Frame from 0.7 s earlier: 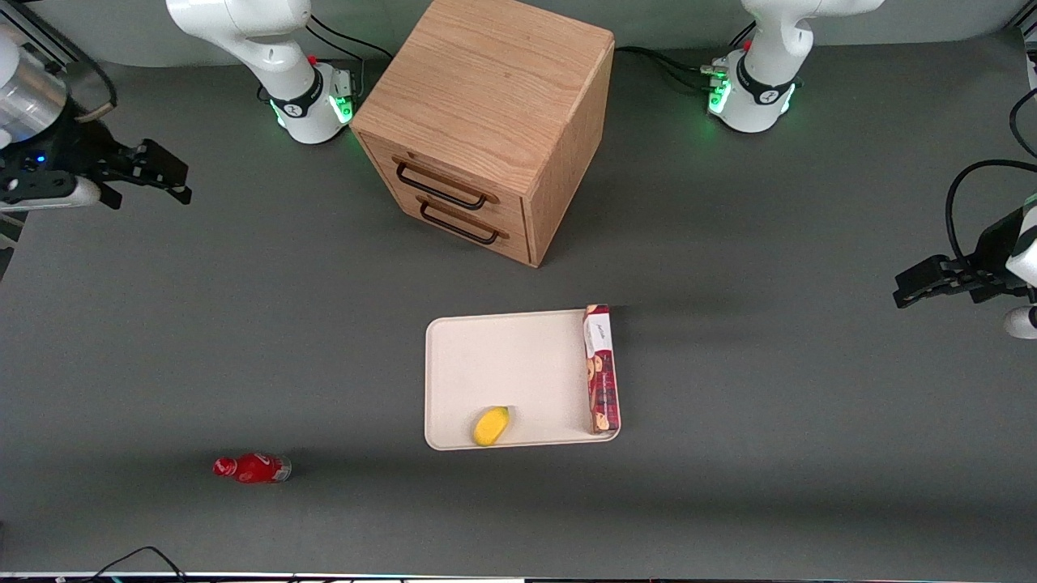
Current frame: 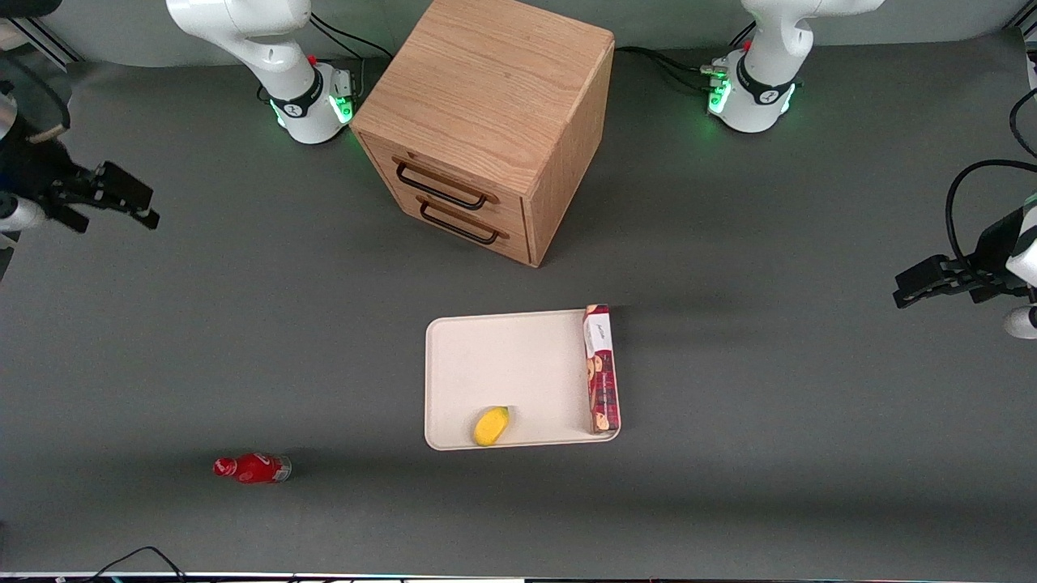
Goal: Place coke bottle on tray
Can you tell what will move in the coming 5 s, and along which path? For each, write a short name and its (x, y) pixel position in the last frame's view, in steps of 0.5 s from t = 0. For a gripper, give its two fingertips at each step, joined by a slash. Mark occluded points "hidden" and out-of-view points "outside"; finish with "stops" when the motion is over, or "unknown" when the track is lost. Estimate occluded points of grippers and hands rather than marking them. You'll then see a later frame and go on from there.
red coke bottle: (253, 468) (253, 468) (253, 468) (253, 468) (253, 468) (223, 402) (284, 348) (392, 343) (441, 364) (450, 364) (450, 364)
gripper: (92, 228)/(156, 224) (105, 394)/(167, 384) (191, 455)/(243, 448) (212, 469)/(257, 464) (223, 475)/(240, 473) (176, 430)/(196, 427) (228, 331)/(251, 330) (372, 338)/(391, 343) (425, 365)/(441, 371) (427, 363)/(451, 372) (365, 335)/(422, 350)

